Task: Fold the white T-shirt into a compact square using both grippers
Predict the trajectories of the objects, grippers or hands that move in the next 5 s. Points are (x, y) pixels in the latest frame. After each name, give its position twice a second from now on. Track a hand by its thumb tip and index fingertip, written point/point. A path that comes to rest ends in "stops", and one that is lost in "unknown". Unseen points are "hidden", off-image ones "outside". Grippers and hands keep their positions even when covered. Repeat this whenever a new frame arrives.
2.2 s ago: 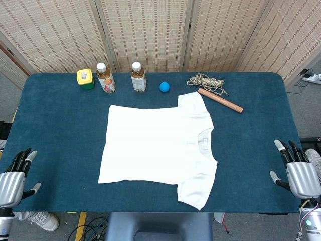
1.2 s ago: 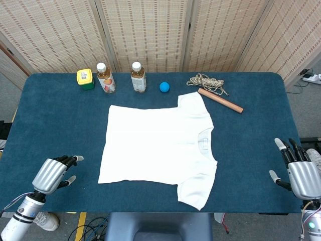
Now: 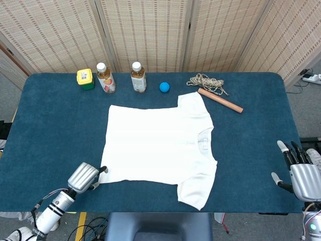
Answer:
left robot hand: (98, 184)/(106, 171) (99, 184)/(107, 171) (102, 181)/(108, 170) (104, 178)/(109, 172) (105, 176)/(108, 173) stops
right robot hand: (273, 174)/(278, 142) (275, 174)/(281, 142) (276, 175)/(282, 143) (275, 174)/(282, 143) (273, 174)/(279, 142) (258, 177)/(257, 148) (232, 185)/(224, 164) (221, 188)/(215, 176) (216, 187)/(212, 176) (213, 184)/(209, 175) (210, 182)/(207, 175)

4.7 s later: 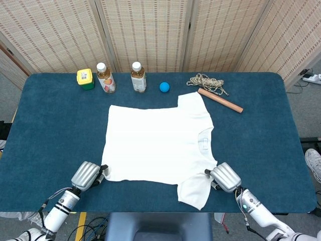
white T-shirt: (160, 148) (160, 148) (160, 148) (159, 150) (155, 159) (153, 169) (151, 179) (150, 183) (153, 176) (154, 171) (154, 168)
left robot hand: (103, 176)/(106, 173) (103, 176)/(106, 173) (102, 177)/(105, 174) (92, 181)/(94, 179) (78, 191)/(80, 188) (68, 203)/(71, 200) (62, 215)/(65, 212) (60, 219)/(63, 216) (70, 202)/(74, 199) (82, 178)/(85, 176) (89, 165)/(92, 162)
right robot hand: (212, 183)/(208, 175) (210, 182)/(206, 176) (211, 183)/(208, 177) (215, 188)/(212, 183) (221, 197)/(219, 191) (227, 207)/(224, 200) (233, 215)/(230, 208) (236, 218)/(233, 211) (232, 208)/(229, 201) (223, 194)/(221, 188) (216, 180)/(214, 175)

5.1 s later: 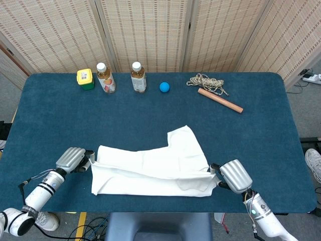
left robot hand: (90, 163)/(93, 160) (93, 158)/(95, 155) (99, 152)/(102, 149) (100, 150)/(103, 147) (98, 150)/(102, 146) (94, 152)/(99, 134) (91, 155)/(95, 130) (87, 155)/(91, 130) (83, 153)/(85, 127) (81, 154)/(83, 127) (82, 158)/(85, 131)
right robot hand: (215, 178)/(213, 172) (213, 172)/(210, 165) (214, 167)/(211, 160) (212, 162)/(209, 156) (206, 155)/(203, 149) (207, 152)/(204, 147) (207, 152)/(204, 146) (207, 152)/(203, 132) (208, 146)/(205, 119) (203, 165)/(198, 153) (206, 177)/(201, 165)

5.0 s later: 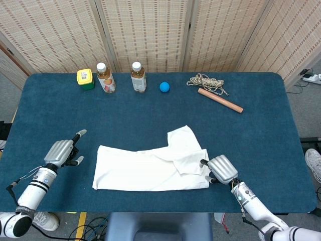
left robot hand: (82, 158)/(85, 131) (81, 158)/(84, 131) (79, 158)/(82, 131) (76, 158)/(78, 132) (72, 160)/(74, 133) (71, 160)/(72, 134) stops
right robot hand: (206, 177)/(201, 165) (202, 174)/(198, 165) (200, 168)/(197, 162) (195, 150)/(193, 145) (191, 139)/(189, 134) (191, 135)/(190, 130) (189, 133)/(190, 128) (188, 133)/(184, 116) (189, 135)/(184, 109) (190, 135)/(185, 119) (189, 133)/(187, 126)

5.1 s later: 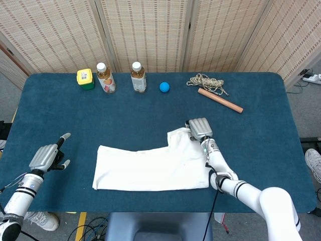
left robot hand: (69, 161)/(70, 134) (69, 161)/(70, 134) (70, 160)/(70, 134) (71, 160)/(72, 134) (70, 160)/(72, 134) (70, 161)/(74, 137) (77, 164)/(86, 148) (91, 167)/(103, 155) (94, 169)/(106, 157) (97, 169)/(109, 158) (102, 168)/(109, 160)
right robot hand: (189, 133)/(187, 127) (190, 135)/(188, 130) (194, 153)/(190, 148) (200, 159)/(196, 154) (204, 167)/(191, 149) (210, 163)/(199, 141) (228, 151)/(220, 128) (234, 154)/(228, 131) (236, 155)/(231, 131) (239, 156)/(234, 132) (240, 156)/(236, 132)

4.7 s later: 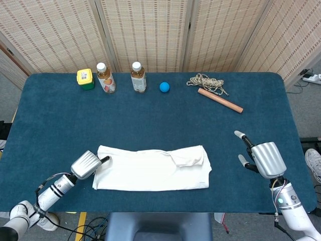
white T-shirt: (152, 169) (152, 169) (153, 169) (149, 169) (130, 171) (111, 172) (116, 171) (126, 171) (132, 170) (135, 171) (136, 171)
left robot hand: (99, 169)/(110, 158) (104, 167)/(109, 162) (108, 167)/(112, 163) (96, 168)/(100, 164) (73, 169)/(77, 164) (54, 168)/(58, 163) (77, 165)/(81, 160) (107, 163)/(111, 159) (129, 165)/(133, 160) (143, 167)/(148, 162) (150, 169)/(155, 164)
right robot hand: (240, 156)/(235, 132) (240, 156)/(237, 133) (241, 156)/(238, 133) (238, 156)/(234, 134) (233, 157)/(229, 135) (232, 157)/(228, 135) (240, 158)/(237, 135) (249, 158)/(247, 135) (253, 159)/(252, 136) (257, 159)/(256, 136) (260, 160)/(259, 136)

